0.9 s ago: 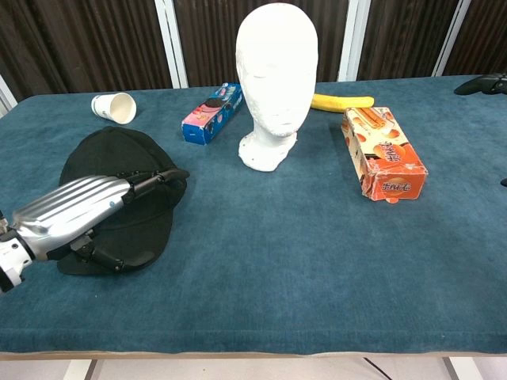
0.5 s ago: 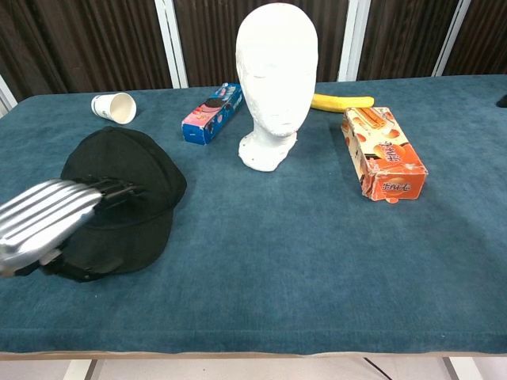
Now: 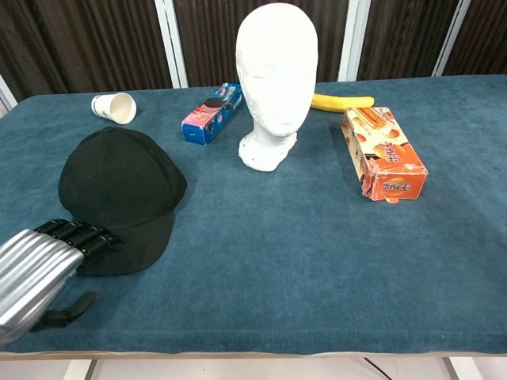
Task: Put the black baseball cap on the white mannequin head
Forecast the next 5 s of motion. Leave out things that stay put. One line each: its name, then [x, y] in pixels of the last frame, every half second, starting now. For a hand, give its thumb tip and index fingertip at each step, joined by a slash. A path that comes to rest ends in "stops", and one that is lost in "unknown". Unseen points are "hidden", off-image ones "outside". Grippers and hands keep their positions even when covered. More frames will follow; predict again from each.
black baseball cap: [120, 199] [118, 192] [116, 188] [122, 182] [124, 161] [55, 54] hidden [234, 2] [259, 3] [281, 16] [280, 37]
left robot hand: [95, 295]/[121, 243] [95, 259]/[116, 237] [93, 250]/[112, 225] [87, 239]/[104, 213] [87, 210]/[95, 184] outside outside outside [236, 20]/[250, 0] [241, 41]/[256, 14] [218, 81]/[245, 14]

